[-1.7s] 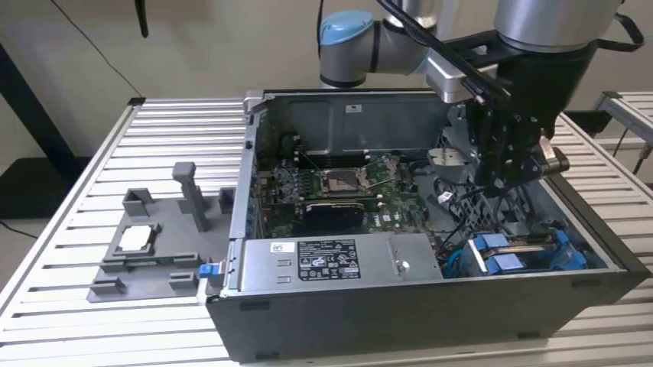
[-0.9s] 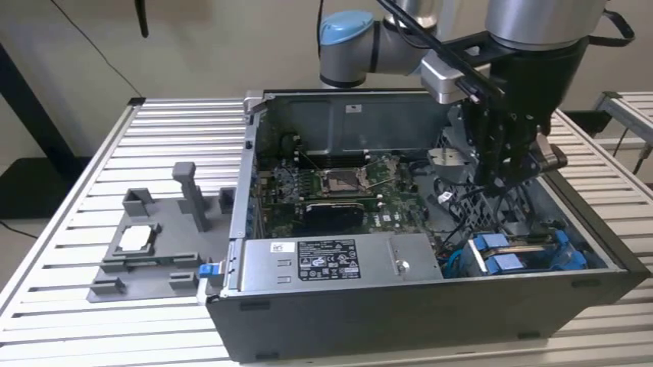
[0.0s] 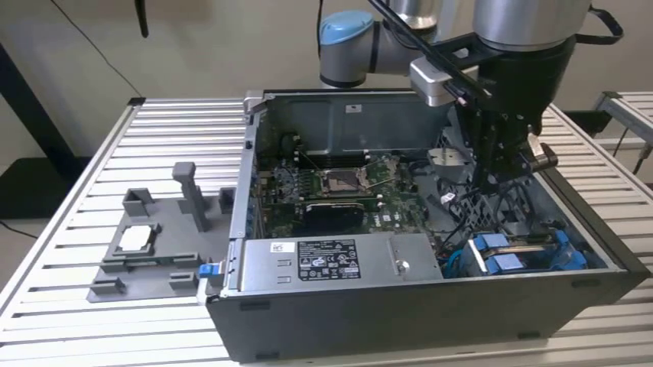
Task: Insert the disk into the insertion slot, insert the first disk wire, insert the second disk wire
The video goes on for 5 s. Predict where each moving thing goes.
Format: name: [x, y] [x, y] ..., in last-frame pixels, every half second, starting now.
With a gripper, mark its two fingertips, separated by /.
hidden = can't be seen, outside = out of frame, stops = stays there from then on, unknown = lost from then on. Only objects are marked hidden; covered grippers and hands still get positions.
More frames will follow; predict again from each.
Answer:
gripper: [481, 185]/[485, 190] [481, 185]/[485, 190] [480, 183]/[488, 193] [480, 184]/[488, 194] [480, 185]/[488, 194] [482, 187]/[486, 191] [484, 190]/[488, 194] [491, 199]/[495, 203] [499, 209]/[503, 214] [506, 220]/[511, 225] [509, 222]/[519, 232]

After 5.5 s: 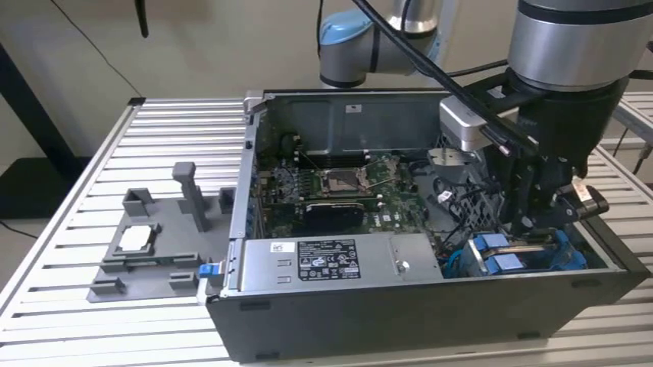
gripper: [509, 219]/[519, 229] [506, 210]/[515, 221] [497, 199]/[506, 209] [487, 186]/[496, 195] [479, 181]/[487, 190] [478, 181]/[486, 190] [479, 183]/[487, 192] stops

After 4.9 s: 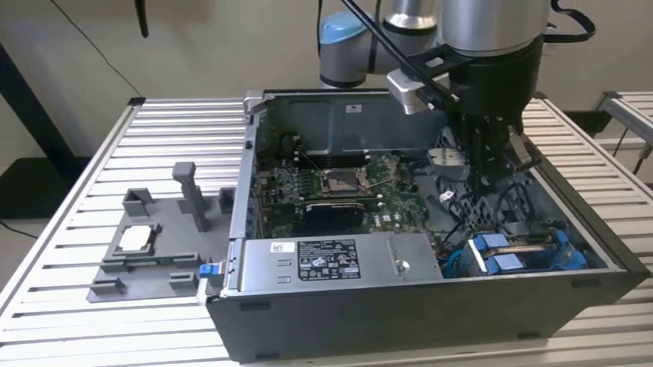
black disk cable with white tag: [459, 205] [462, 206] [466, 206] [469, 207] [474, 208] [479, 209] [482, 209] stops
gripper: [479, 188]/[482, 191] [484, 192]/[486, 195] [492, 199]/[495, 202] [499, 206]/[502, 210] [506, 213]/[509, 217] [512, 221]/[516, 224] [518, 225]/[521, 228] [514, 217]/[517, 221] [514, 219]/[517, 223] [516, 222]/[519, 226] [518, 224]/[522, 228]

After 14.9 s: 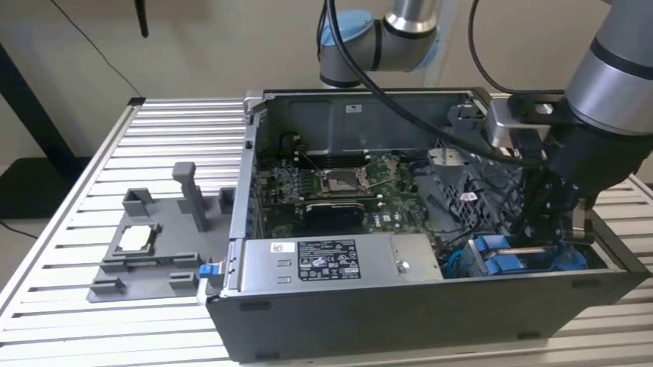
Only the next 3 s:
gripper: [520, 234]/[521, 240] [521, 231]/[523, 237] [520, 231]/[521, 237] [519, 231]/[520, 237] [517, 224]/[520, 240] [519, 221]/[522, 236] [525, 210]/[529, 226]

